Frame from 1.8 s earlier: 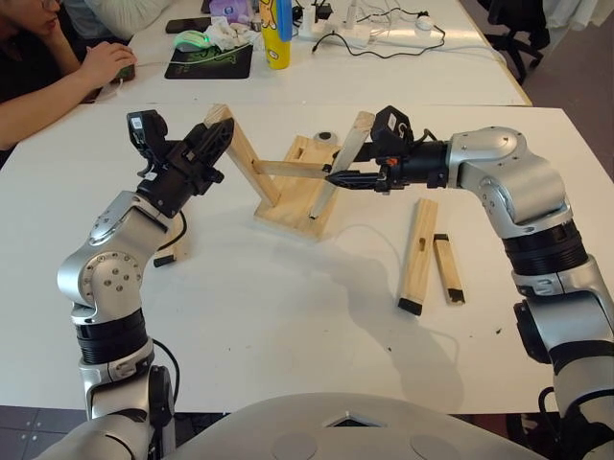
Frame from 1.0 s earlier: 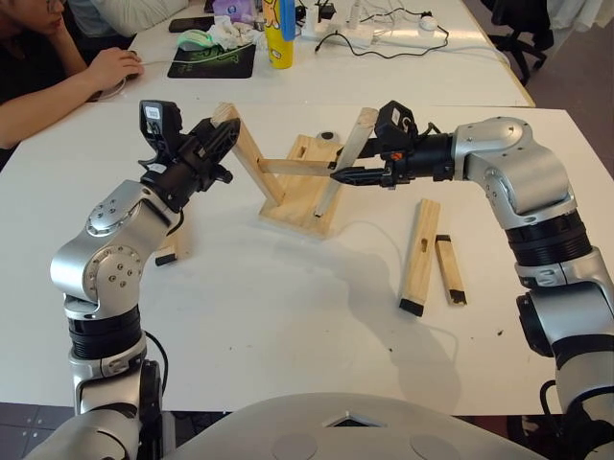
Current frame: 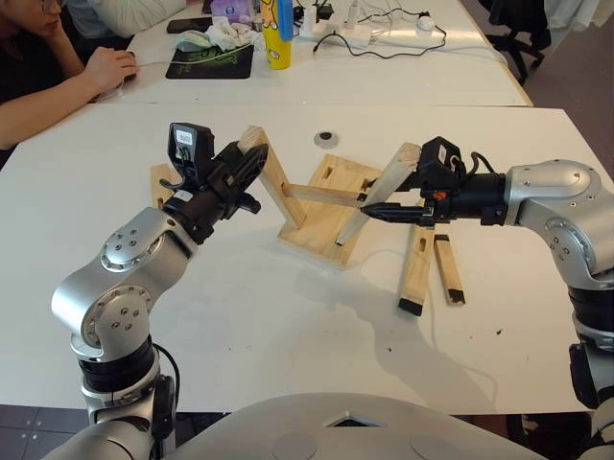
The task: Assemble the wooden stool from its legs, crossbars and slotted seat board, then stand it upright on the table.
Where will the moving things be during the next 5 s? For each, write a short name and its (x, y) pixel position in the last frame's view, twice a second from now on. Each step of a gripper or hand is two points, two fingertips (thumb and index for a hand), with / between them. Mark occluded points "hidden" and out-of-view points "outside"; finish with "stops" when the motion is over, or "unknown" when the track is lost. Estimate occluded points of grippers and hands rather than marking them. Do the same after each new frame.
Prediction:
slotted wooden seat board: (330, 210) (332, 211) (334, 213) (323, 207) (318, 204) (313, 202) (308, 198) (303, 201) (306, 203) (330, 209) (340, 209)
wooden stool leg: (275, 178) (277, 179) (278, 180) (267, 175) (263, 173) (259, 171) (256, 169) (251, 173) (253, 172) (275, 172) (283, 171)
wooden stool leg: (379, 194) (381, 197) (384, 200) (366, 201) (359, 197) (355, 190) (352, 182) (343, 188) (345, 191) (367, 207) (376, 211)
short wooden crossbar: (325, 195) (327, 198) (329, 200) (316, 199) (310, 196) (307, 191) (303, 186) (296, 191) (298, 192) (320, 200) (328, 202)
smartphone with white cable: (112, 78) (112, 78) (111, 78) (109, 81) (108, 82) (94, 65) (77, 43) (7, 64) (0, 84) hidden hidden
left gripper: (245, 142)/(267, 145) (248, 142)/(270, 147) (250, 143)/(273, 149) (239, 140)/(262, 145) (235, 137)/(257, 143) (231, 135)/(253, 140) (226, 133)/(249, 136) (222, 141)/(244, 144) (225, 138)/(247, 141) (246, 136)/(270, 140) (253, 135)/(278, 140)
right gripper: (360, 209)/(368, 184) (362, 213)/(370, 187) (364, 217)/(372, 191) (347, 218)/(357, 192) (339, 213)/(350, 188) (338, 205)/(346, 181) (337, 197)/(342, 173) (325, 202)/(334, 179) (322, 213)/(334, 190) (332, 248)/(347, 224) (371, 226)/(384, 198)
human hand on the left: (121, 53)/(137, 65) (120, 52)/(136, 65) (119, 51)/(135, 64) (116, 54)/(132, 66) (115, 55)/(131, 67) (94, 42)/(110, 50) (67, 26)/(83, 29) (3, 56)/(15, 59) (3, 77)/(16, 80) (2, 69)/(12, 62) outside
human hand on the right: (44, 27)/(59, 11) (44, 27)/(59, 11) (44, 27)/(59, 11) (43, 33)/(58, 17) (42, 35)/(58, 19) (28, 26)/(33, 12) (10, 14)/(2, 2) outside outside outside outside

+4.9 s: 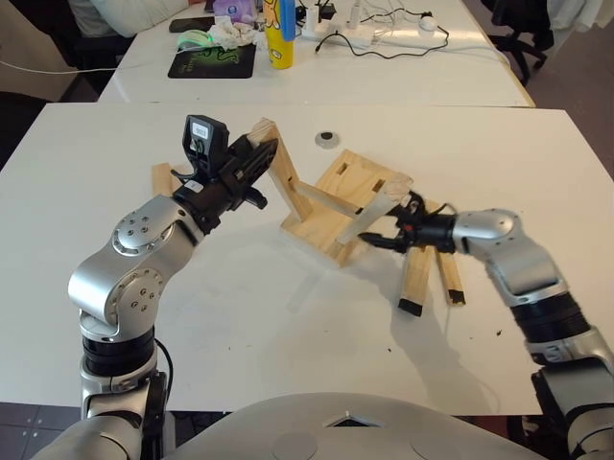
slotted wooden seat board: (341, 206) (340, 213) (339, 213) (324, 213) (293, 213) (289, 213) stops
wooden stool leg: (283, 170) (283, 173) (280, 175) (264, 181) (234, 194) (231, 196) stops
wooden stool leg: (375, 209) (378, 213) (377, 213) (366, 210) (343, 203) stops
short wooden crossbar: (329, 201) (327, 203) (326, 204) (315, 205) (289, 208) stops
short wooden crossbar: (448, 268) (448, 268) (448, 268) (448, 268) (448, 268) (448, 268) (448, 268) (448, 268) (448, 267) (449, 263) (446, 114)
smartphone with white cable: hidden (20, 42) (27, 57) (35, 71) hidden (46, 72) (45, 75) (42, 74) (38, 71) stops
left gripper: (252, 134)/(277, 139) (253, 120)/(276, 127) outside outside outside (59, 132)/(84, 130) (87, 185)/(110, 181) (86, 195)/(108, 190) (87, 193)/(109, 188) (89, 192)/(111, 188) (81, 147)/(104, 141)
right gripper: (358, 235)/(370, 208) (393, 211)/(402, 179) (391, 213)/(401, 184) (382, 209)/(391, 188) (374, 185)/(380, 167) (404, 102)/(440, 87) (446, 229)/(481, 220) (446, 261)/(477, 253) (438, 267)/(464, 258) (440, 267)/(459, 259) (437, 130)/(460, 120)
human hand on the left: outside (21, 55)/(40, 56) (25, 64)/(41, 70) (29, 74)/(42, 85) outside (35, 71)/(52, 81) (32, 76)/(51, 83) (30, 75)/(49, 81) (26, 73)/(45, 81) stops
human hand on the right: outside (13, 28)/(25, 22) (19, 45)/(31, 38) (24, 61)/(36, 55) outside (45, 59)/(61, 52) (44, 62)/(59, 57) (42, 63)/(57, 57) outside outside (29, 56)/(44, 45)

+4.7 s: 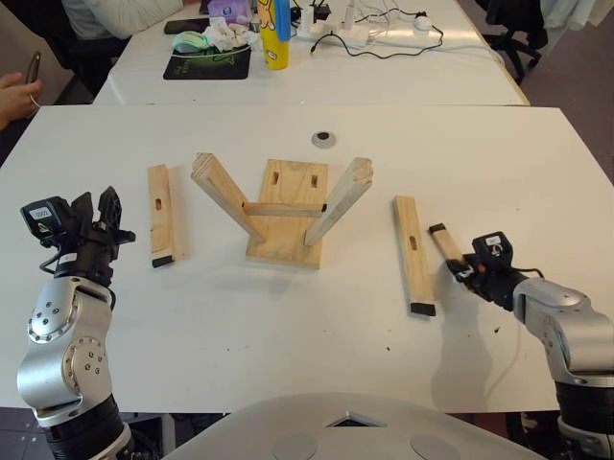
short wooden crossbar: (453, 257) (441, 19) (387, 13) (332, 7) (272, 6) (194, 24) (126, 100) (102, 173) (123, 182) (123, 182) (125, 177)
smartphone with white cable: (33, 71) (35, 70) (37, 71) (39, 72) (40, 73) hidden hidden (69, 80) (77, 84) stops
left gripper: (89, 192)/(111, 187) (75, 117)/(99, 110) outside outside outside (99, 0)/(117, 0) (82, 79)/(95, 76) (80, 164)/(88, 157) (100, 174)/(108, 168) (101, 173)/(109, 167) (104, 166)/(112, 160)
right gripper: (446, 262)/(463, 255) (431, 42)/(458, 30) (376, 31)/(404, 19) (320, 20)/(350, 8) (276, 11)/(307, 0) outside outside (436, 127)/(442, 125) (425, 123)/(431, 122) (422, 125)/(427, 123) (418, 126)/(424, 124)
human hand on the left: (21, 74)/(41, 84) (25, 78)/(46, 84) (25, 78)/(45, 84) (25, 78)/(45, 84) (25, 78)/(44, 85) (28, 82)/(45, 89) (43, 80)/(59, 87) (64, 77)/(80, 86) (71, 80)/(88, 91) (67, 84)/(84, 91) (68, 85)/(85, 91)
human hand on the right: outside (29, 56)/(44, 45) (32, 59)/(47, 48) (34, 63)/(50, 51) (36, 66)/(52, 53) outside outside (66, 73)/(82, 67) (74, 76)/(92, 73) (76, 80)/(92, 77) (78, 81)/(94, 80)

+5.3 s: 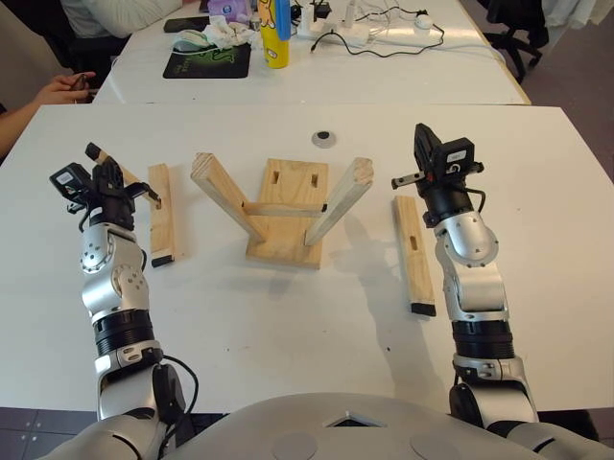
short wooden crossbar: (124, 175) (135, 186) (147, 196) (152, 208) (150, 201) (149, 201) (148, 200) (147, 199) (147, 199) (147, 199) (140, 185)
wooden stool leg: (161, 216) (166, 225) (171, 234) (172, 234) (171, 227) (170, 226) (169, 226) (169, 225) (169, 225) (169, 225) (163, 214)
left gripper: (102, 163)/(109, 156) (117, 174)/(125, 168) (132, 185)/(141, 180) (143, 210)/(153, 204) (141, 216)/(158, 214) (128, 184)/(143, 181) (116, 153)/(127, 148) (88, 118)/(98, 112) (40, 114)/(56, 105) (132, 248)/(156, 239) (150, 244)/(176, 238)
right gripper: (417, 126)/(423, 124) (417, 126)/(423, 124) (417, 126)/(423, 124) (418, 126)/(424, 124) (418, 126)/(424, 124) (418, 126)/(424, 124) (418, 126)/(424, 124) (419, 127)/(425, 126) (424, 132)/(430, 131) (431, 137)/(437, 135) (414, 142)/(419, 139)

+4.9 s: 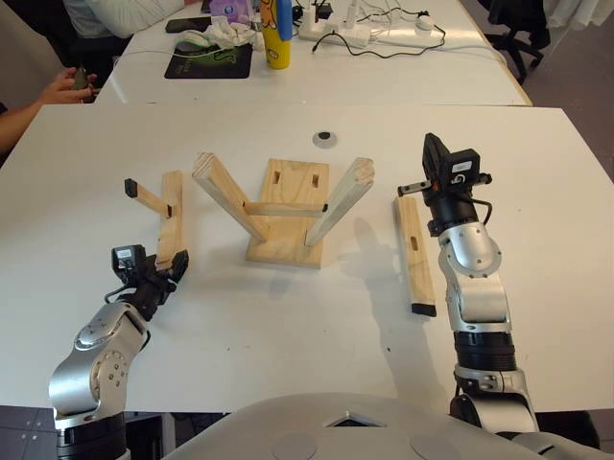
slotted wooden seat board: (288, 213) (287, 212) (287, 215) (286, 230) (286, 246) (286, 249) (304, 235) (348, 198) (354, 190) (336, 201) (321, 210)
wooden stool leg: (229, 196) (228, 196) (224, 196) (213, 196) (201, 196) (199, 196) (240, 172) (342, 112) (384, 98) (387, 114) (390, 127)
wooden stool leg: (340, 201) (339, 202) (330, 208) (294, 235) (257, 262) (249, 267) (265, 231) (304, 140) (318, 104) (314, 104) (312, 104)
short wooden crossbar: (285, 209) (284, 209) (278, 212) (255, 221) (231, 231) (226, 233) (254, 204) (324, 131) (351, 108) (350, 117) (349, 124)
short wooden crossbar: (149, 198) (107, 130) (72, 69) (63, 40) (55, 11) (54, 10) (52, 11) (49, 13) hidden hidden hidden
wooden stool leg: (170, 224) (134, 175) (104, 129) (94, 96) (84, 63) (83, 60) (83, 60) (80, 62) hidden hidden hidden
wooden stool leg: (414, 256) (414, 256) (414, 256) (414, 256) (414, 256) (414, 256) (416, 253) (420, 247) (423, 245) stops
smartphone with white cable: (80, 82) (55, 66) (36, 54) (43, 56) (50, 57) (53, 61) (49, 64) (45, 69) hidden hidden hidden
left gripper: (158, 255)/(185, 250) (115, 198)/(141, 192) (78, 148)/(104, 138) (65, 119)/(92, 107) (52, 90)/(80, 76) (51, 88)/(80, 74) (50, 90)/(80, 76) (49, 92)/(78, 78) (70, 70)/(99, 59) (106, 31)/(135, 26) (134, 0)/(163, 0)
right gripper: (426, 135)/(432, 133) (366, 167)/(370, 164) (317, 192)/(321, 188) (313, 190)/(317, 186) (310, 187)/(313, 184) (302, 202)/(305, 198) (319, 207)/(323, 203) (376, 198)/(380, 194) (382, 157)/(387, 152) (354, 94)/(361, 88) (332, 43)/(340, 36)
human hand on the left: (73, 80)/(91, 90) (50, 72)/(70, 80) (31, 66)/(52, 73) (28, 70)/(47, 75) (25, 74)/(41, 76) (25, 76)/(44, 83) (26, 78)/(45, 86) (28, 80)/(46, 88) (30, 79)/(48, 89) (33, 77)/(51, 89) (39, 75)/(57, 86)
human hand on the right: (75, 70)/(95, 77) (61, 81)/(83, 91) (48, 89)/(70, 99) (41, 82)/(57, 84) (34, 76)/(44, 69) (31, 76)/(40, 67) (30, 71)/(41, 63) (36, 59)/(51, 49) outside outside outside

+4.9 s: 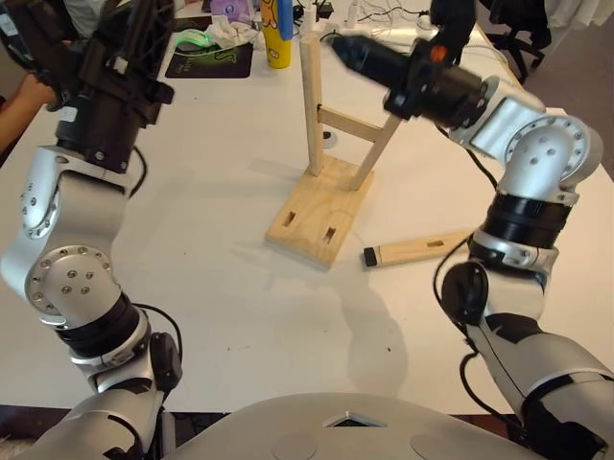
wooden stool leg: (312, 104) (312, 104) (312, 104) (312, 104) (312, 104) (312, 104) (312, 104) (311, 104) (313, 104) (321, 102) (326, 99)
short wooden crossbar: hidden hidden hidden hidden hidden hidden (315, 162) (312, 177) (307, 189) (295, 187) (298, 179)
wooden stool leg: hidden hidden hidden hidden (300, 3) (333, 45) (367, 164) (366, 182) (361, 197) (341, 195) (343, 190)
smartphone with white cable: hidden (57, 65) (56, 65) (56, 65) (60, 68) (62, 70) (67, 75) stops
left gripper: (134, 0)/(163, 0) outside outside (259, 0)/(286, 0) (259, 0)/(289, 0) (226, 10)/(251, 9) (183, 50)/(204, 46) (187, 54)/(207, 49) (190, 56)/(209, 51) (191, 52)/(210, 47) (191, 46)/(210, 41)
right gripper: (332, 43)/(340, 36) outside outside outside outside outside (342, 172)/(360, 150) (340, 191)/(357, 170) (336, 207)/(352, 186) (320, 206)/(340, 186) (322, 200)/(343, 182)
human hand on the left: (35, 76)/(53, 88) (50, 73)/(70, 80) (47, 72)/(69, 79) (49, 73)/(68, 79) (52, 74)/(68, 79) (47, 72)/(68, 79) (47, 73)/(64, 82) (50, 73)/(66, 82) (53, 74)/(67, 83) (53, 75)/(67, 85) (54, 80)/(69, 88)
human hand on the right: outside (51, 51)/(67, 42) (50, 50)/(66, 40) (51, 51)/(67, 42) (57, 58)/(74, 51) (57, 58)/(74, 52) (57, 63)/(77, 56) stops

